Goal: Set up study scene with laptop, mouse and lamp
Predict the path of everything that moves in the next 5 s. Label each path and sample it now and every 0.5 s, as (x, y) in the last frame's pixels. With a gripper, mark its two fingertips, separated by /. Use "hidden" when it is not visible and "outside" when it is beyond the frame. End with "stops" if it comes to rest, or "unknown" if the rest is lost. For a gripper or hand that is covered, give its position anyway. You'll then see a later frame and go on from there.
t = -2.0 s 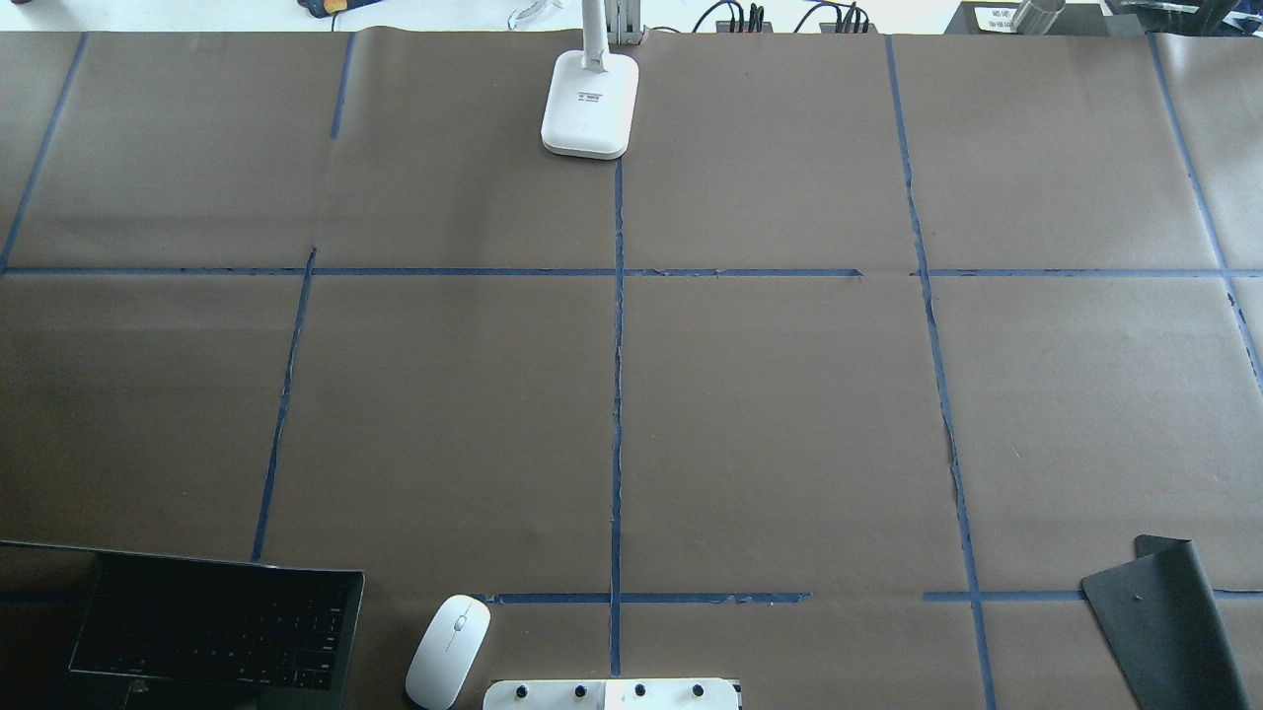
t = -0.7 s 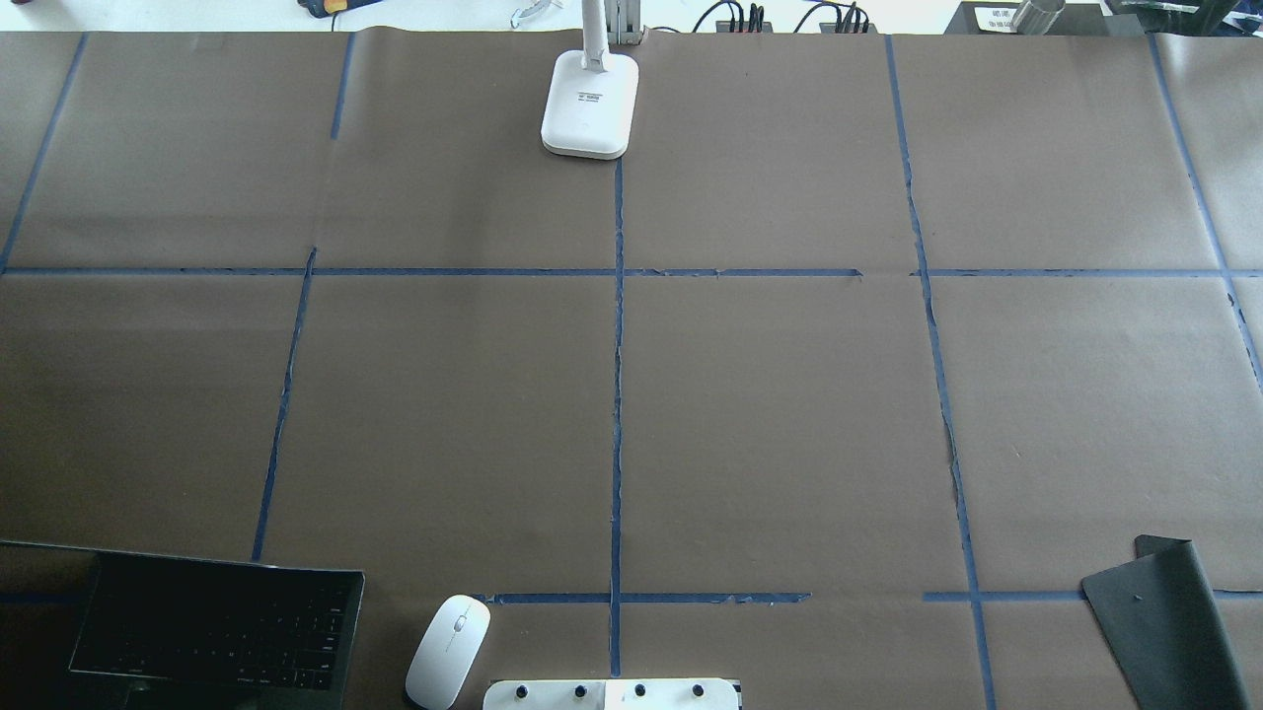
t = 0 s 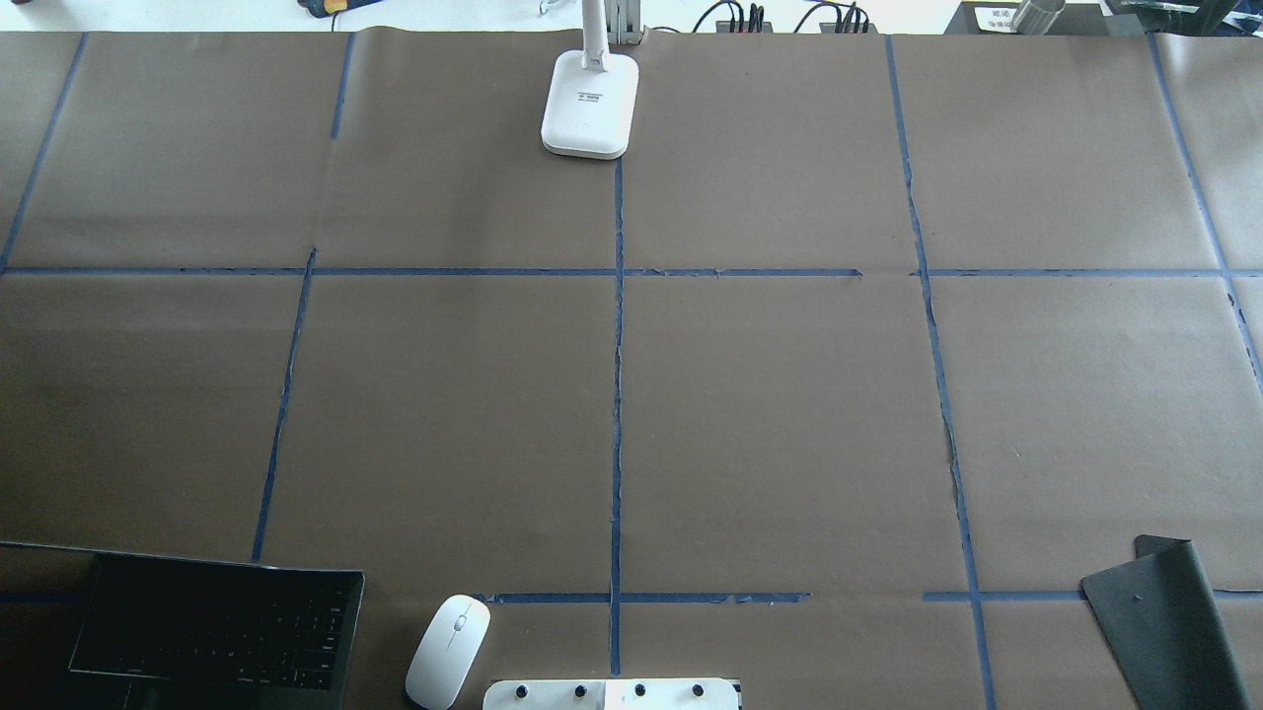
grey laptop: (187, 643) (187, 643) (187, 643) (187, 643) (187, 643) (187, 643) (187, 643) (187, 643) (187, 643) (181, 642) (152, 630)
robot's left gripper: outside outside outside outside/(1, 390) (4, 556)/(70, 455) (14, 620)/(77, 512) (50, 618)/(109, 513) (94, 615)/(147, 514) (92, 633)/(147, 533) (88, 611)/(124, 538) (63, 532)/(66, 526)

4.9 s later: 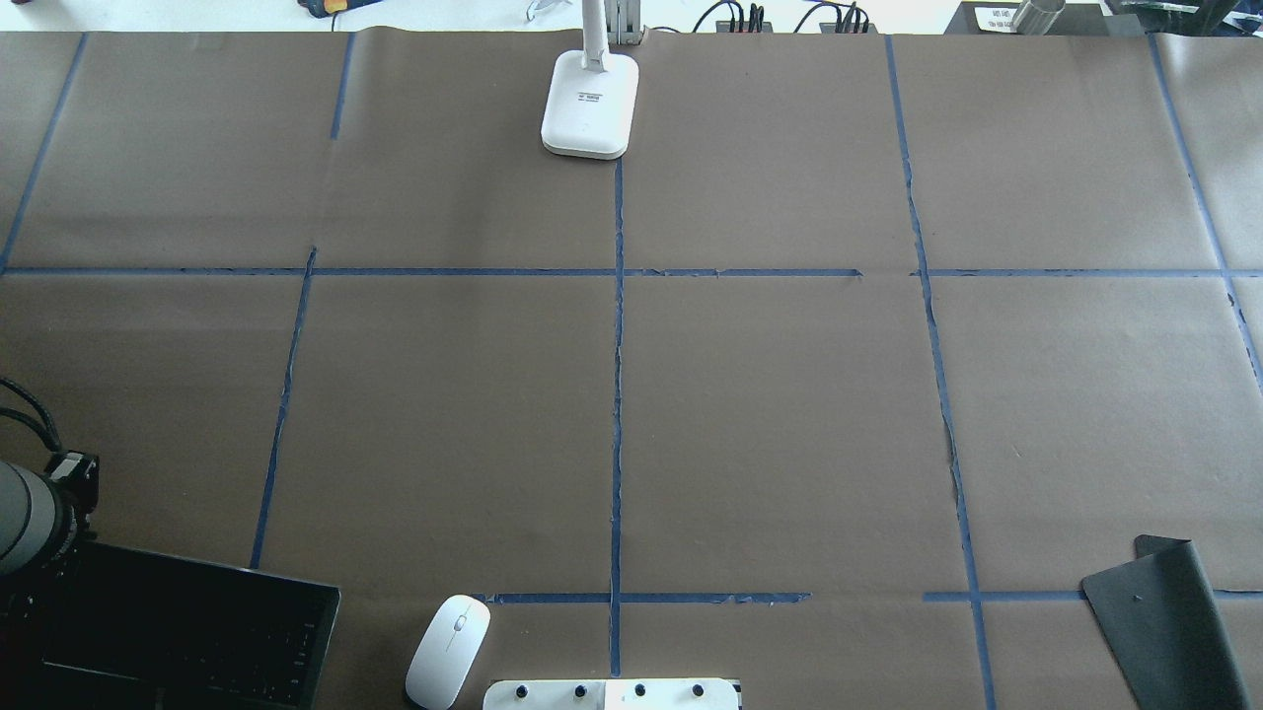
grey laptop: (162, 639) (123, 602) (190, 499) (258, 396) (347, 318) (468, 303) (536, 296) (573, 293) (582, 296) (590, 299) (594, 300)
robot's left gripper: (76, 546)/(79, 541) (19, 471)/(21, 466) (60, 357)/(62, 351) (174, 249)/(176, 244) (287, 199)/(288, 194) (426, 187)/(426, 183) (506, 192)/(505, 187) (552, 187)/(552, 183) (572, 200)/(572, 195) (567, 207)/(566, 199) (566, 228)/(564, 171)

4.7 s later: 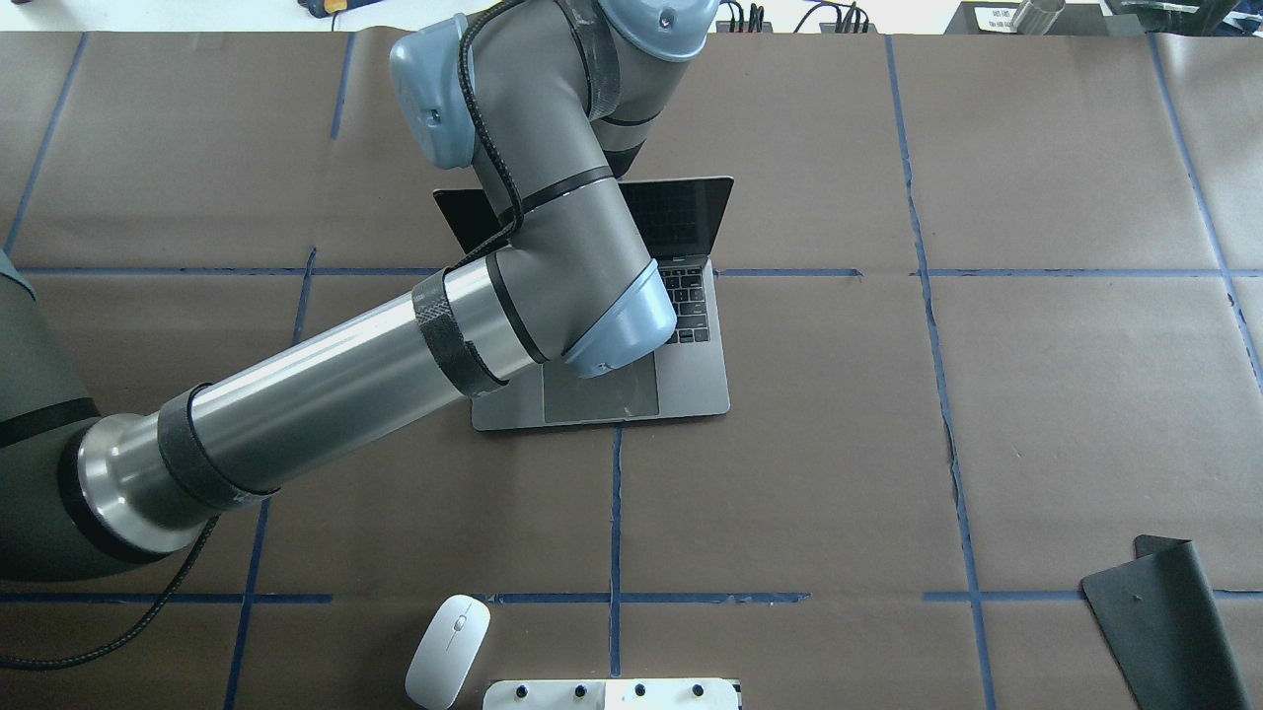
robot's left gripper: (565, 215)/(564, 193) (568, 231)/(566, 158) (559, 234)/(559, 152) (451, 296)/(484, 208) (364, 386)/(434, 308) (340, 433)/(428, 367) (334, 483)/(430, 423) (342, 494)/(438, 435) stops
robot's right gripper: outside outside outside outside outside (1219, 372)/outside (1170, 483)/(1248, 491) (1179, 563)/(1259, 568) (1174, 601)/(1256, 604) (1175, 617)/(1257, 618) (1179, 631)/(1261, 630)

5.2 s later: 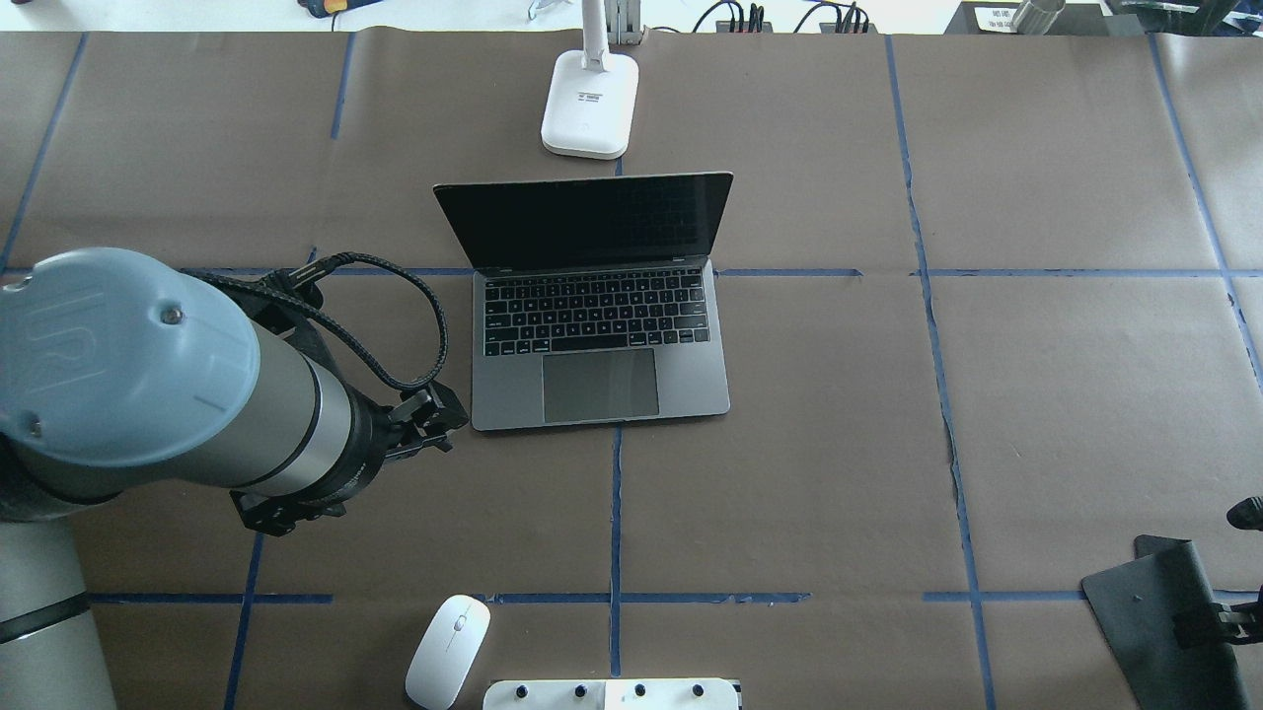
black mouse pad: (1166, 631) (1171, 631) (1179, 632) (1172, 624) (1122, 584) (993, 516) (874, 436) (794, 370) (770, 340) stops
robot's right gripper: (1178, 635)/(1260, 634) (1184, 639)/(1240, 638) (1189, 638)/(1227, 637) (1200, 632)/(1202, 632) (1155, 594)/(1156, 594) (1027, 523)/(1028, 523) (895, 445)/(896, 445) (807, 368)/(808, 368) (797, 345)/(798, 345) (782, 325)/(818, 328) (799, 284)/(867, 296)

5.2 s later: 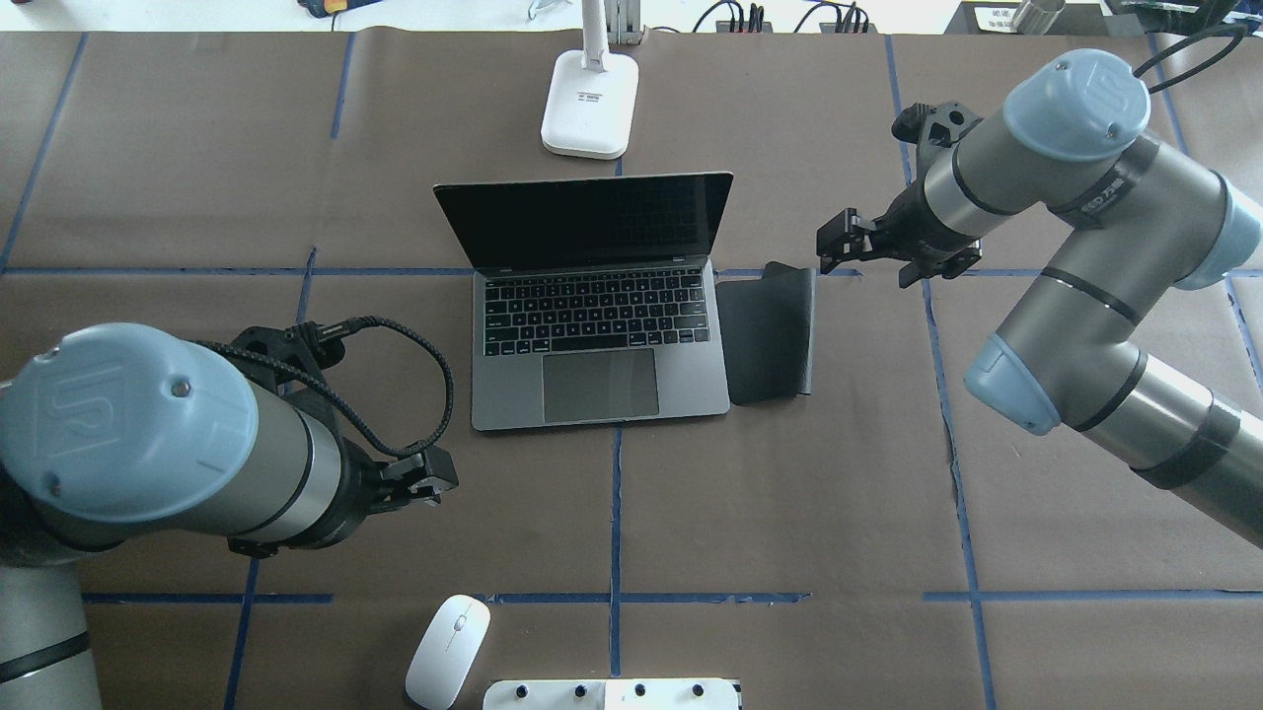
white mouse: (448, 653) (448, 653) (448, 653) (448, 653) (448, 653) (448, 653) (448, 653) (448, 653) (448, 653) (450, 653) (452, 575)
robot's left gripper: (329, 529)/(430, 491) (363, 590)/(457, 573) (386, 627)/(475, 617) (405, 642)/(490, 634) (407, 644)/(491, 636) (414, 642)/(497, 635) (413, 641)/(495, 633) (410, 642)/(492, 634) (413, 642)/(489, 635) (425, 636)/(482, 631) (421, 563)/(474, 555)
robot's right gripper: (824, 268)/(895, 280) (927, 232)/(1009, 230) (1053, 216)/(1138, 207) (1125, 220)/(1211, 207) (1130, 223)/(1217, 210) (1131, 224)/(1217, 210) (1131, 224)/(1217, 210) (1131, 224)/(1217, 210) (1130, 223)/(1216, 209) (1128, 219)/(1215, 205) (1137, 218)/(1225, 205)

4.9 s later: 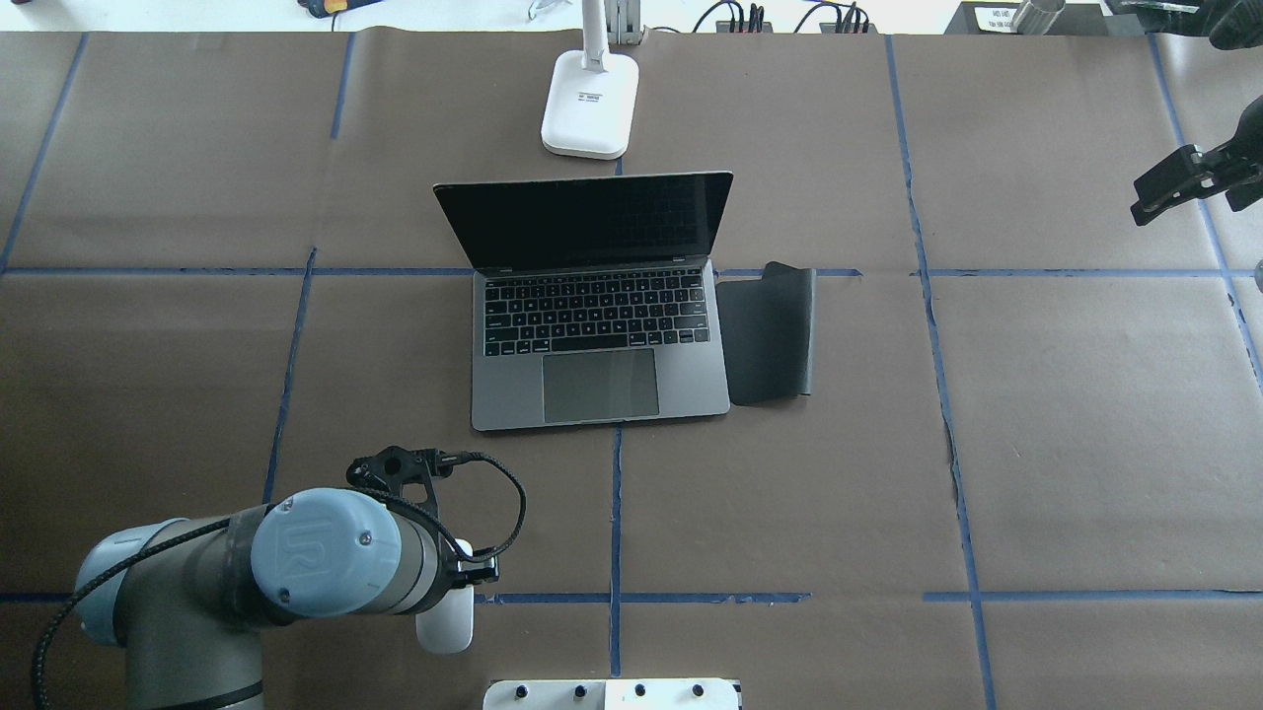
white mouse: (446, 596) (469, 510) (586, 462) (707, 404) (770, 368) (790, 350) (776, 343) (766, 341) stops
robot's left gripper: (422, 586)/(476, 578) (448, 495)/(501, 487) (556, 447)/(609, 439) (676, 389)/(729, 380) (750, 347)/(801, 337) (762, 335)/(811, 326) (750, 330)/(797, 321) (739, 329)/(792, 319) (717, 301)/(789, 286) (623, 321)/(698, 303) (470, 369)/(553, 359)
robot's right gripper: (1134, 217)/(1221, 203) (1158, 227)/(1247, 216) (1184, 222)/outside (1258, 218)/outside outside outside outside outside outside outside outside

